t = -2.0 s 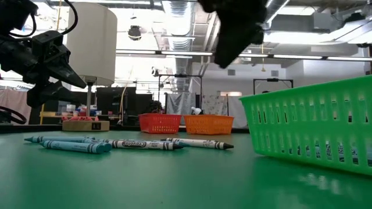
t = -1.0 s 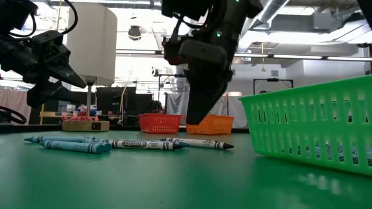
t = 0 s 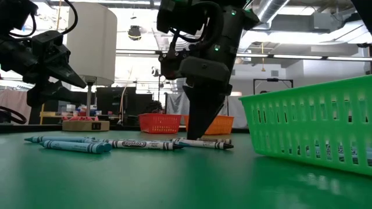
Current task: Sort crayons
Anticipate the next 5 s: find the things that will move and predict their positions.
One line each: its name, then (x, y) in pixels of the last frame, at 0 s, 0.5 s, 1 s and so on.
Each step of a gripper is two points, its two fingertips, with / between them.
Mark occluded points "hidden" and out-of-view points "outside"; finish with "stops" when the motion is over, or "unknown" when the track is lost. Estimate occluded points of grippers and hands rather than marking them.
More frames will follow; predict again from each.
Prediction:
black crayon with grey wrapper: (201, 142) (201, 142) (200, 132) (198, 114) (288, 83) hidden hidden hidden hidden hidden hidden
robot's right gripper: (190, 141)/(194, 140) (195, 147)/(197, 146) (199, 152)/(199, 152) (193, 117)/(193, 117) (275, 89)/(275, 89) outside outside outside outside outside outside

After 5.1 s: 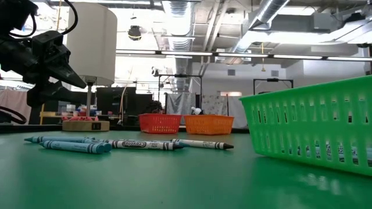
robot's right gripper: outside outside outside (368, 75)/(371, 73) (258, 85)/(261, 84) (184, 79)/(187, 82) (195, 124)/(198, 126) (201, 111)/(203, 115) (202, 102)/(203, 110) (191, 108)/(198, 114) (190, 133)/(199, 134)

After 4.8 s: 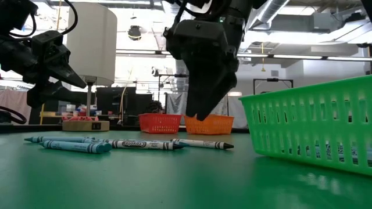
black crayon with grey wrapper: (202, 144) (208, 143) (209, 142) (206, 130) (243, 68) (332, 37) hidden hidden hidden hidden hidden
robot's right gripper: (189, 115)/(198, 119) (197, 146)/(204, 144) (205, 146)/(206, 146) (202, 134)/(202, 134) (222, 66)/(222, 66) (321, 39)/(321, 39) outside outside outside outside outside

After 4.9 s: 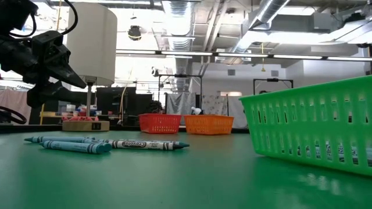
robot's right gripper: outside outside (306, 24)/(310, 27) (176, 16)/(179, 20) (138, 67)/(140, 69) (144, 103)/(146, 104) (153, 125)/(155, 126) (152, 124)/(156, 126) (153, 125)/(157, 126) (159, 140)/(163, 138) (155, 132)/(161, 129)

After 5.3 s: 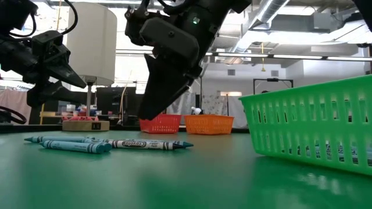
blue crayon: (160, 143) (161, 143) (162, 143) (163, 138) (167, 127) (172, 115) (222, 93) (303, 63) hidden hidden hidden
robot's right gripper: (141, 116)/(147, 116) (148, 128)/(154, 127) (161, 142)/(166, 139) (170, 145)/(174, 142) (178, 149)/(178, 148) (179, 132)/(179, 132) (216, 81)/(216, 81) (315, 57)/(315, 57) outside/(371, 38) outside outside

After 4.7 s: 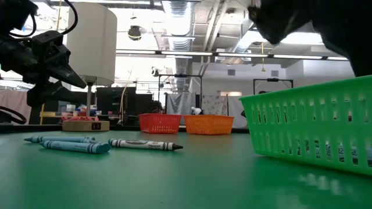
green plastic basket: (317, 124) (311, 124) (304, 124) stops
robot's right gripper: outside outside outside (304, 52)/(303, 57) (171, 18)/(175, 24) (121, 56)/(126, 61) (117, 117)/(127, 119) (116, 139)/(126, 138) (118, 137)/(128, 136) (103, 124)/(115, 123) (113, 140)/(124, 136)

